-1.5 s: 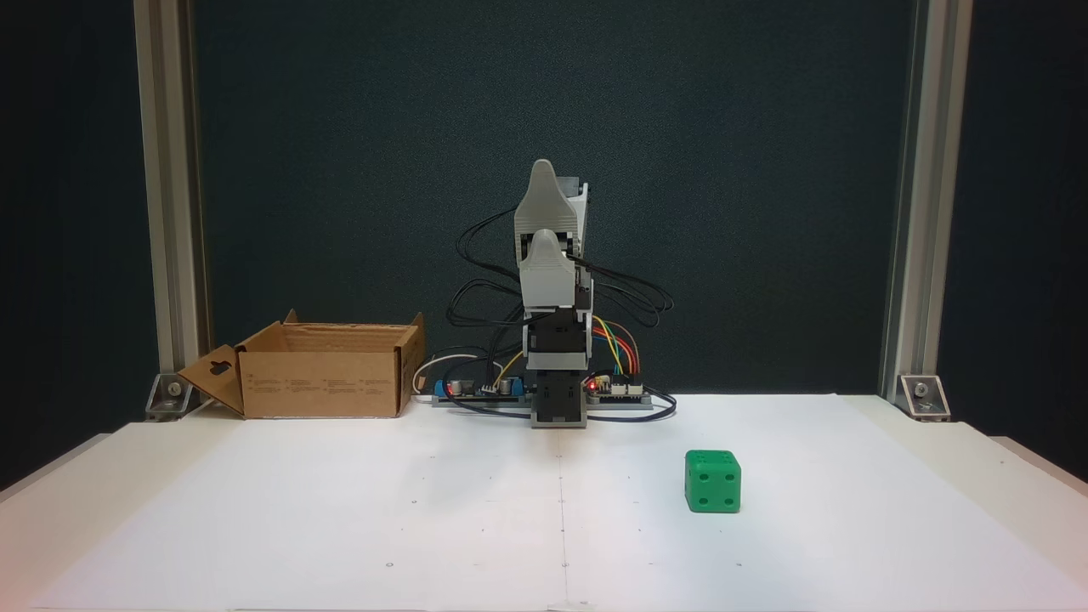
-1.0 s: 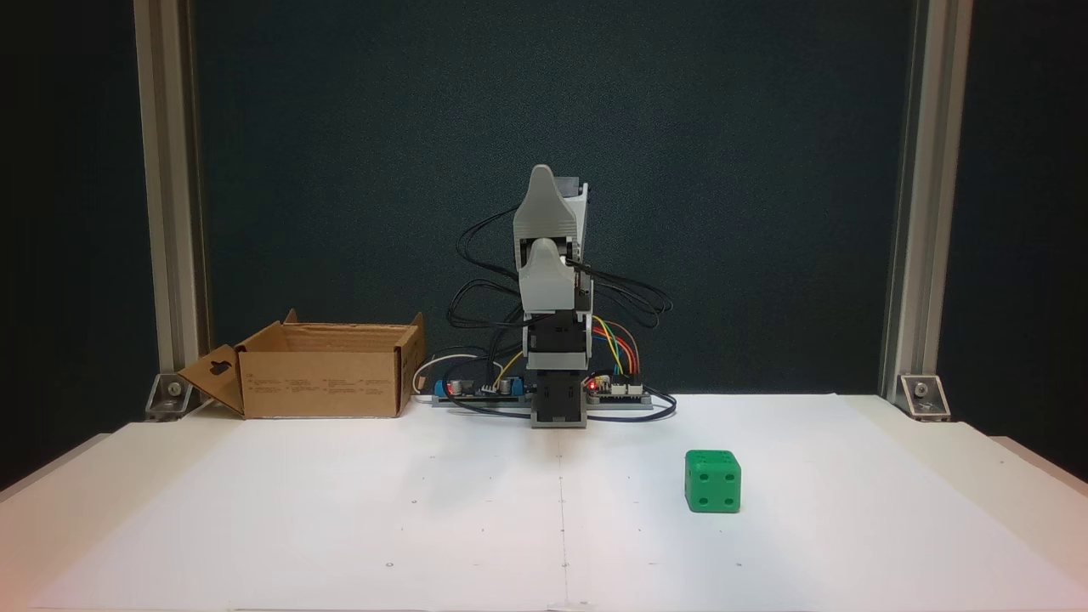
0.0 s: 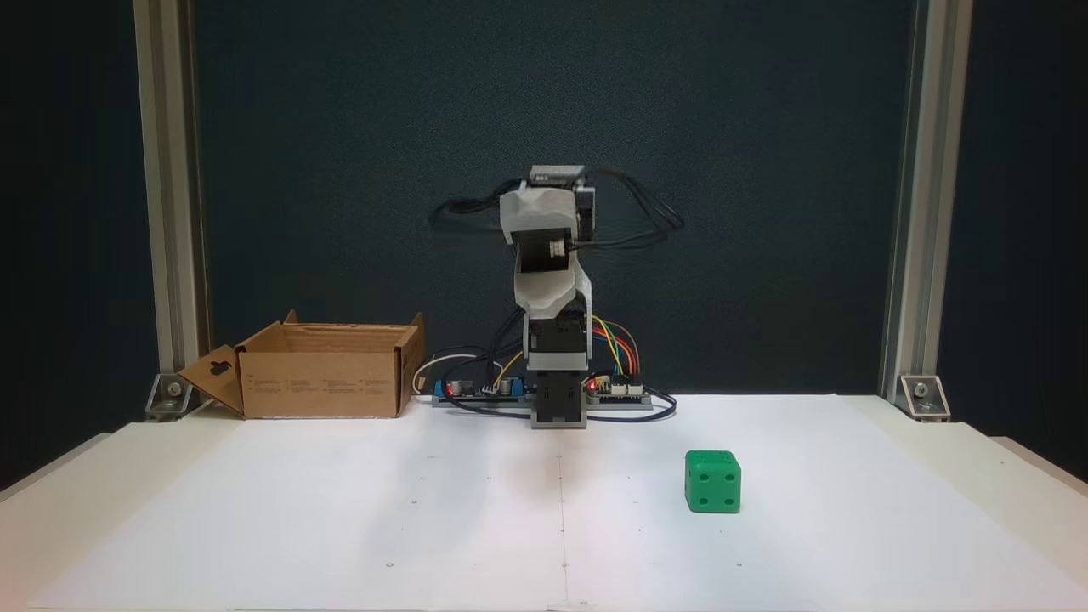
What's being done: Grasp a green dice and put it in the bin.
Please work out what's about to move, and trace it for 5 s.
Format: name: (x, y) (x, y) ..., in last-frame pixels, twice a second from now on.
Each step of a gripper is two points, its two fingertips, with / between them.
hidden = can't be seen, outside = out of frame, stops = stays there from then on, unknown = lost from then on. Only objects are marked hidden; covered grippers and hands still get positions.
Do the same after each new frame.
gray robot gripper: (530, 201)/(542, 308) (568, 266)/(571, 317) (605, 332)/(600, 326) (639, 316)/(632, 315) (700, 323)/(682, 326) (714, 353)/(696, 349) (715, 382)/(698, 372) (719, 414)/(702, 399) (721, 437)/(705, 420) (724, 461)/(709, 440) (719, 480)/(705, 456)

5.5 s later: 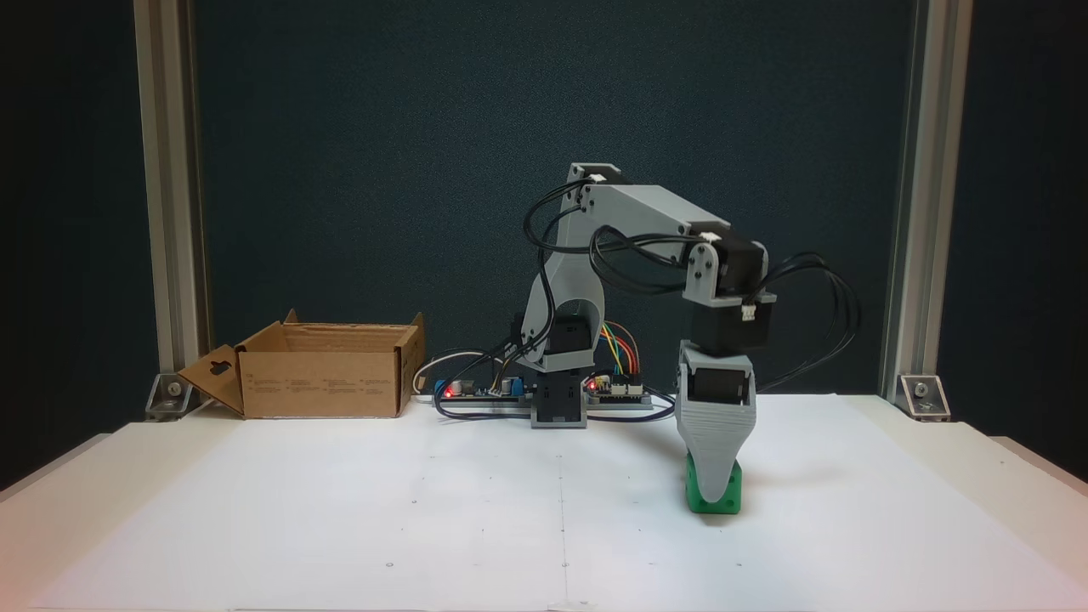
green dice: (712, 481) (712, 481) (714, 483) (711, 481) (700, 397) (700, 285) (656, 249) (511, 259) (366, 270) hidden hidden
gray robot gripper: (711, 500)/(700, 473) (705, 522)/(697, 490) (709, 517)/(702, 491) (707, 514)/(699, 488) (690, 427)/(686, 410) (693, 307)/(686, 303) (646, 265)/(645, 272) (493, 272)/(515, 280) (340, 279)/(385, 287) (292, 279)/(352, 293) (270, 278)/(345, 298)

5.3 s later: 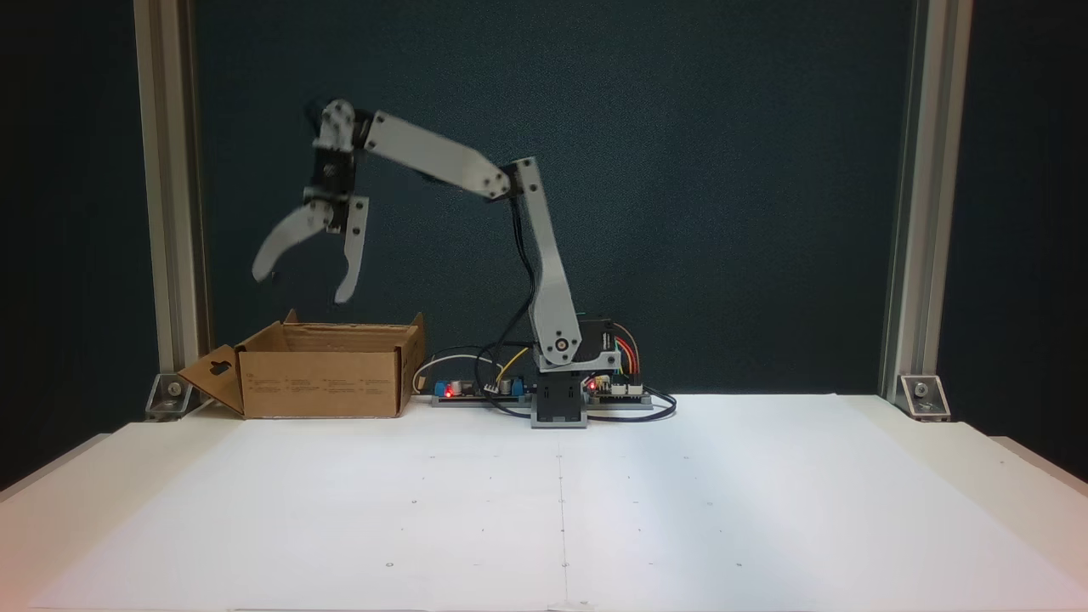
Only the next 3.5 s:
gray robot gripper: (257, 277)/(340, 301) (453, 264)/(485, 298) (606, 264)/(597, 308) (582, 314)/(579, 366) (559, 365)/(561, 425) (559, 344)/(560, 414) (559, 322)/(560, 403) (559, 301)/(559, 393)

